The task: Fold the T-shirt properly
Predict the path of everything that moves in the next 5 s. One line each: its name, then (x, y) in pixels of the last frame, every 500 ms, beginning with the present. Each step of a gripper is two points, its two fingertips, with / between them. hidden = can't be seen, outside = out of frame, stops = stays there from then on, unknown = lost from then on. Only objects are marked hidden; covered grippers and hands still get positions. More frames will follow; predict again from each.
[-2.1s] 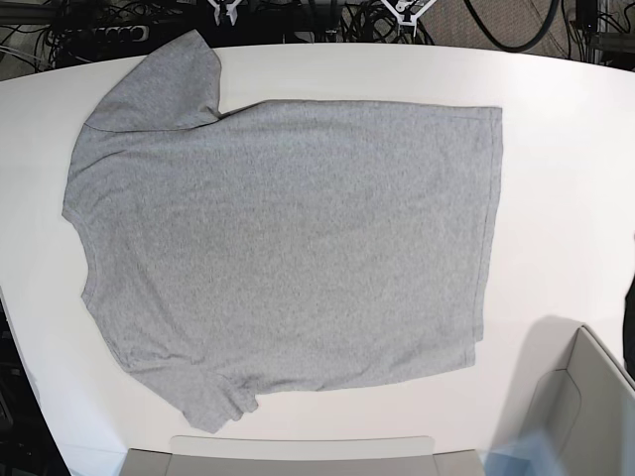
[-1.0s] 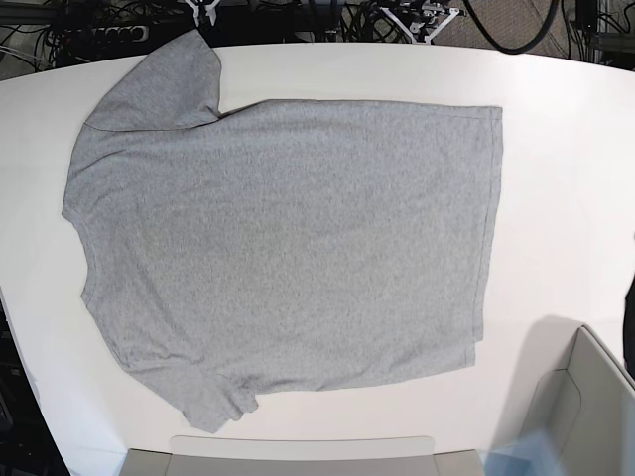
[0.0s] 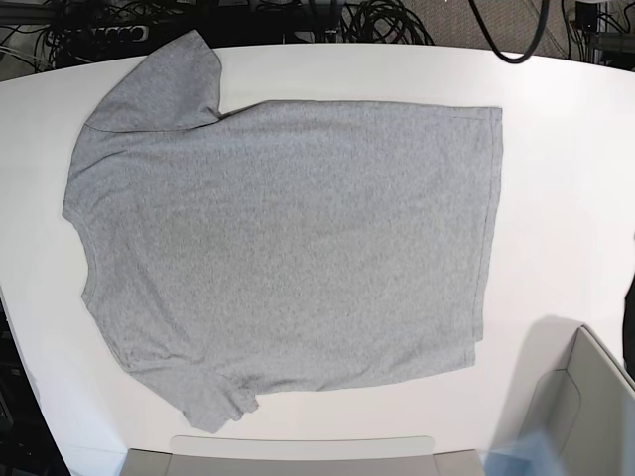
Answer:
robot's left gripper: outside outside (500, 57)/(500, 58) (494, 116)/(485, 116) (465, 135)/(452, 133) (461, 126)/(448, 124) (498, 141)/(484, 147) (497, 124)/(485, 131) (508, 125)/(496, 130) (468, 114)/(456, 116) (458, 102)/(456, 102)
robot's right gripper: outside (153, 12)/(153, 12) (117, 88)/(116, 88) (89, 112)/(78, 112) (107, 82)/(97, 78) (132, 105)/(124, 101) (156, 91)/(147, 89) (155, 91)/(147, 89) (154, 92)/(146, 89) (154, 92)/(145, 90) (170, 80)/(170, 80)

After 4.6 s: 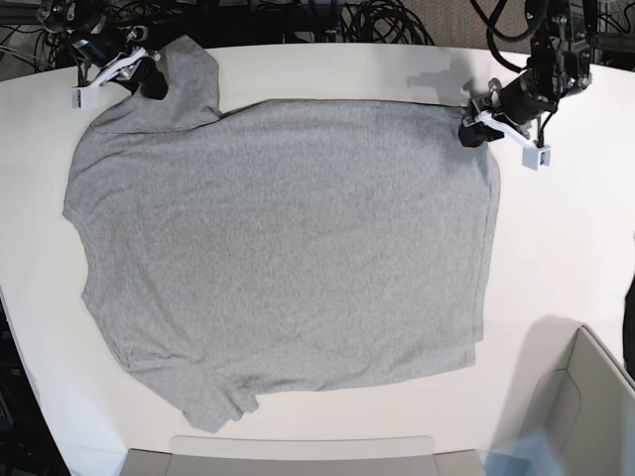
grey T-shirt: (273, 240) (276, 233) (278, 226) (280, 230) (280, 250) (282, 267) (283, 276) (283, 281) stops
robot's left gripper: (464, 111)/(453, 113) (459, 97)/(457, 98) (490, 101)/(488, 101) (484, 130)/(482, 130) (493, 175)/(491, 175) (495, 205)/(493, 206) (489, 238)/(488, 239) (484, 243)/(483, 244) (489, 245)/(483, 250) (500, 244)/(492, 249) (496, 221)/(488, 225)
robot's right gripper: (160, 91)/(151, 90) (164, 75)/(164, 75) (123, 77)/(123, 77) (115, 113)/(115, 113) (119, 156)/(118, 156) (135, 195)/(134, 196) (139, 230)/(139, 230) (142, 257)/(142, 257) (144, 271)/(133, 274) (99, 246)/(86, 248) (98, 188)/(86, 188)

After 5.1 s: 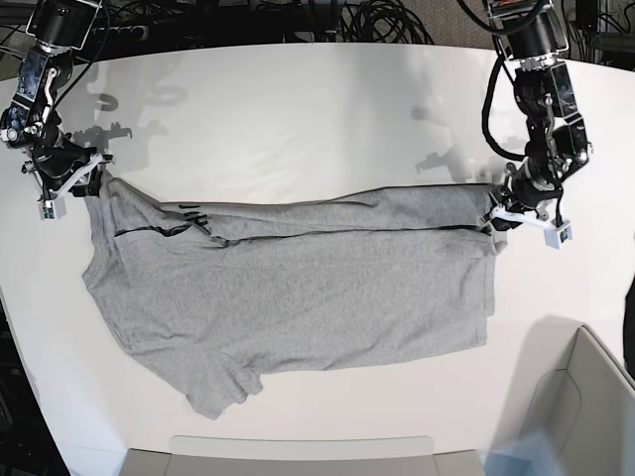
grey T-shirt: (282, 282) (282, 282) (282, 282) (282, 282) (281, 281) (280, 281) (280, 281) (280, 281) (280, 281) (285, 272) (301, 246)
robot's left gripper: (496, 217)/(487, 222) (496, 203)/(487, 209) (493, 200)/(481, 203) (470, 194)/(469, 194) (503, 168)/(503, 168) (501, 172)/(493, 177) (492, 181)/(483, 186) (484, 187)/(476, 192) (474, 198)/(468, 204) (502, 174)/(501, 175) (525, 140)/(524, 141)
robot's right gripper: (96, 191)/(85, 191) (96, 193)/(84, 193) (96, 193)/(84, 193) (97, 193)/(94, 193) (92, 179)/(89, 179) (94, 175)/(87, 176) (97, 174)/(86, 176) (96, 174)/(86, 176) (96, 174)/(85, 176) (89, 173)/(86, 174) (96, 150)/(94, 151)

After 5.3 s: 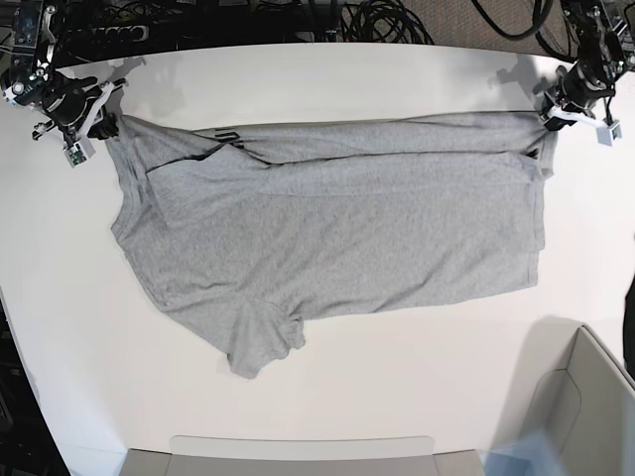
grey T-shirt: (317, 221) (331, 196) (337, 190) (336, 189) (336, 189) (336, 189) (336, 185) stops
robot's left gripper: (547, 109)/(545, 110) (566, 89)/(565, 90) (569, 92)/(563, 94) (584, 130)/(577, 132) (571, 204)/(564, 207) (549, 201)/(542, 203) (548, 199)/(541, 201) (548, 208)/(542, 210) (551, 219)/(544, 221) (546, 250)/(535, 252) (547, 245)/(536, 248)
robot's right gripper: (108, 131)/(106, 132) (120, 99)/(117, 100) (136, 94)/(122, 100) (91, 158)/(75, 163) (157, 255)/(142, 263) (180, 259)/(166, 266) (164, 200)/(150, 210) (173, 300)/(158, 307) (196, 291)/(182, 294) (217, 288)/(203, 293) (217, 288)/(203, 293)

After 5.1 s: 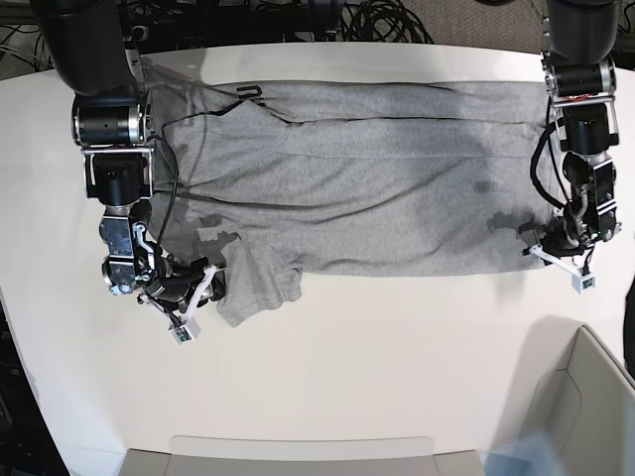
grey T-shirt: (336, 181) (336, 181) (337, 181) (338, 183) (337, 184) (337, 178) (338, 170) (338, 162) stops
robot's left gripper: (548, 241)/(535, 245) (530, 245)/(518, 247) (520, 255)/(519, 255) (540, 267)/(539, 267) (544, 253)/(543, 253) (544, 242)/(543, 242) (559, 230)/(558, 230) (570, 213)/(569, 213) (569, 191)/(568, 191) (568, 194)/(567, 194) (561, 193)/(560, 193)
robot's right gripper: (217, 289)/(203, 293) (217, 288)/(203, 293) (214, 290)/(213, 290) (214, 303)/(214, 303) (200, 303)/(200, 303) (204, 288)/(203, 288) (182, 265)/(182, 266) (161, 239)/(160, 239) (140, 218)/(140, 218) (180, 237)/(167, 244) (207, 238)/(194, 245)

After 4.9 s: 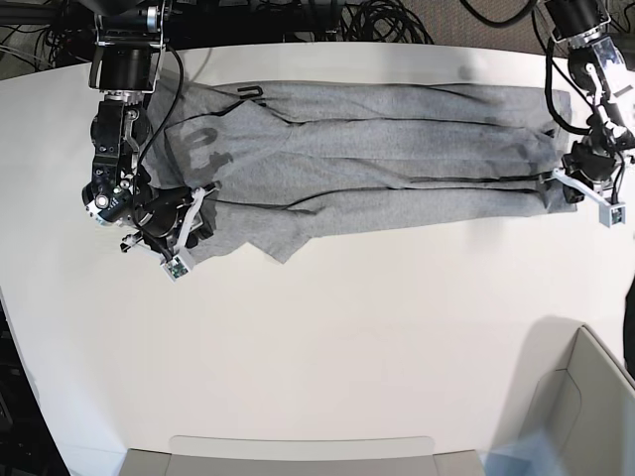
grey T-shirt: (336, 158) (336, 158) (336, 158) (336, 158) (336, 158) (336, 158) (335, 159) (333, 158) (333, 155) (330, 146) (327, 139)
robot's left gripper: (562, 193)/(561, 193) (561, 193)/(560, 193) (561, 193)/(560, 193) (556, 192)/(555, 192) (555, 192)/(554, 192) (557, 200)/(555, 200) (557, 200)/(555, 200) (555, 191)/(553, 191) (556, 177)/(555, 177) (566, 160)/(565, 160) (566, 149)/(565, 149)
robot's right gripper: (206, 236)/(193, 242) (206, 235)/(198, 239) (195, 246)/(195, 246) (198, 257)/(181, 265) (204, 250)/(194, 255) (202, 252)/(201, 253) (184, 267)/(183, 268) (177, 244)/(175, 245) (159, 245)/(157, 246) (125, 219)/(123, 220) (127, 182)/(126, 183)

